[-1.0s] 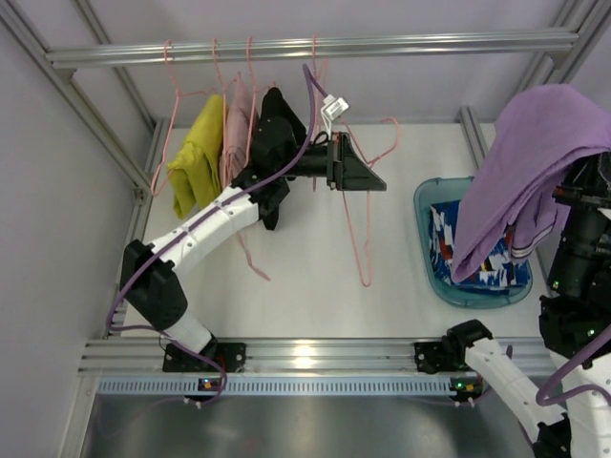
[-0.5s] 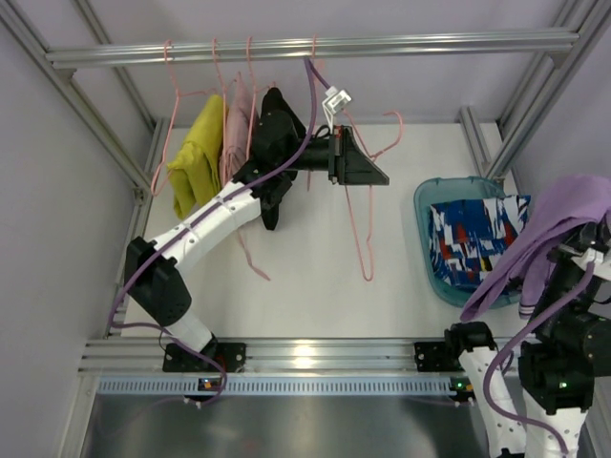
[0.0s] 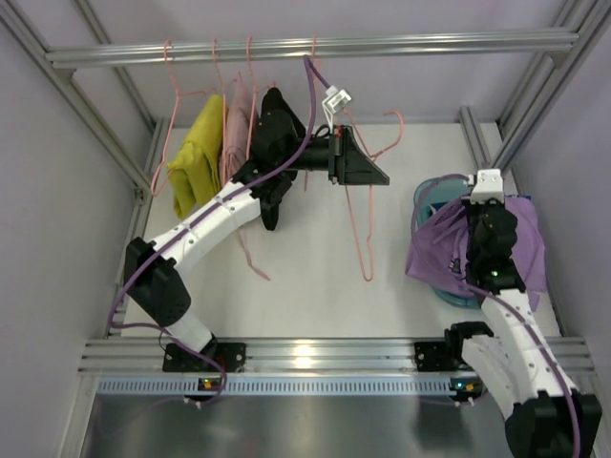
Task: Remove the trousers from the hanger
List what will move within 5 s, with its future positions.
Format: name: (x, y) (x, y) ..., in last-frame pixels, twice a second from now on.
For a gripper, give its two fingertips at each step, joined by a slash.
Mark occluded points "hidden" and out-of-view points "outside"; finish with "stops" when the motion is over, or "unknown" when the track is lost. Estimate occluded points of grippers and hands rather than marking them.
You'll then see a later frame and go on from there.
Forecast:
pink wire hanger: (364, 181) (359, 191) (371, 200) (391, 193) (396, 185) (402, 168) (388, 160) (374, 130) (355, 113) (339, 112) (335, 114)
robot's left gripper: (389, 180)/(389, 180) (384, 191)/(384, 191) (397, 202)/(397, 202) (417, 191)/(417, 192) (420, 184)/(420, 184) (395, 154)/(399, 170) (320, 103)/(336, 120) (289, 94)/(308, 111) (270, 107)/(293, 120) (255, 136)/(282, 147) (243, 150)/(273, 160)
robot's right gripper: (490, 194)/(490, 194) (450, 184)/(490, 183) (415, 219)/(443, 190) (401, 227)/(405, 215) (391, 223)/(391, 223) (397, 213)/(397, 213) (383, 182)/(383, 182) (368, 153)/(368, 153) (344, 132)/(344, 132) (331, 133)/(332, 133) (345, 143)/(363, 143)

